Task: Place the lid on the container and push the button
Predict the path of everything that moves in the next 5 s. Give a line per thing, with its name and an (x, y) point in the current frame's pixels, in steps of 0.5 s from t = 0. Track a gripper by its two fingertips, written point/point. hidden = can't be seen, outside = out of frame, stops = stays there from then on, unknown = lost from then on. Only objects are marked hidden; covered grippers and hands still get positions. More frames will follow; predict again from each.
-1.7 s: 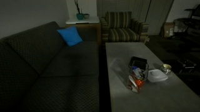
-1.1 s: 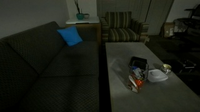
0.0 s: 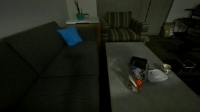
gripper: outside outside/(182, 1) (199, 7)/(179, 4) (198, 6)/(178, 3) (186, 20)/(170, 18) (180, 40)/(167, 40) (178, 40)/(165, 39) (176, 39)/(163, 38) (168, 46)/(157, 46) (166, 49)/(155, 49) (166, 49)/(155, 49)

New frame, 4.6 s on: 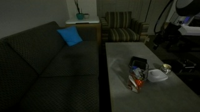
gripper: (166, 49)/(155, 49) (165, 49)/(155, 50) (163, 59)/(153, 60) (162, 70)/(153, 71) (161, 70)/(152, 71) (161, 69)/(152, 70) (163, 72)/(153, 73) (163, 76)/(154, 77) (161, 75)/(151, 76) (160, 73)/(150, 73) (160, 75)/(151, 77)

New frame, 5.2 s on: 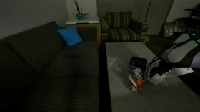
white square lid with push button: (156, 77) (154, 77) (153, 75) (154, 73) (155, 68) (154, 62) (150, 54) (149, 61) (146, 61) (147, 66) (147, 71)
clear container with snack packets: (137, 77) (137, 77) (137, 77) (137, 77) (137, 77) (137, 77) (137, 77) (135, 80) stops
gripper: (159, 75)/(151, 77) (157, 74)/(151, 76) (156, 74)/(151, 75) (158, 72)/(154, 74) (157, 66)/(154, 69) (157, 58)/(153, 61) (153, 52)/(149, 54) (152, 57)/(148, 60) (150, 57)/(146, 58) (149, 64)/(146, 65) (149, 65)/(147, 65)

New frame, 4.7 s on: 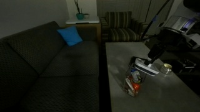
white square lid with push button: (147, 67) (147, 73) (142, 75) (138, 72) (136, 68) (137, 67) (139, 68) (142, 69) stops
clear container with snack packets: (135, 80) (135, 80) (135, 80) (135, 80) (135, 78) (136, 76) (137, 76) (139, 77) stops
gripper: (149, 64)/(146, 64) (149, 69)/(147, 70) (143, 72)/(142, 73) (141, 70)/(139, 71) (139, 65)/(137, 66) (141, 65)/(138, 67) (143, 63)/(140, 65) (146, 64)/(142, 66) (146, 66)/(142, 69) stops

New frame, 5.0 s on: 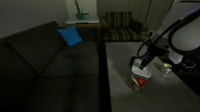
gripper: (145, 64)/(141, 69) (149, 63)/(143, 70) (149, 59)/(143, 65) (145, 65)/(142, 67) (141, 63)/(141, 63) (139, 64)/(139, 64) (138, 59)/(138, 59) (137, 60)/(137, 60) (139, 61)/(139, 61) (142, 60)/(142, 60) (144, 64)/(144, 64)

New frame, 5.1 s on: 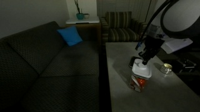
gripper: (144, 63)/(144, 64) (148, 62)/(147, 62) (144, 61)/(144, 61) (144, 62)/(144, 62) (143, 61)/(143, 61) (144, 60)/(144, 60) (143, 59)/(142, 59) (142, 59)/(142, 59) (142, 62)/(142, 62) (144, 64)/(144, 64) (143, 66)/(143, 66)

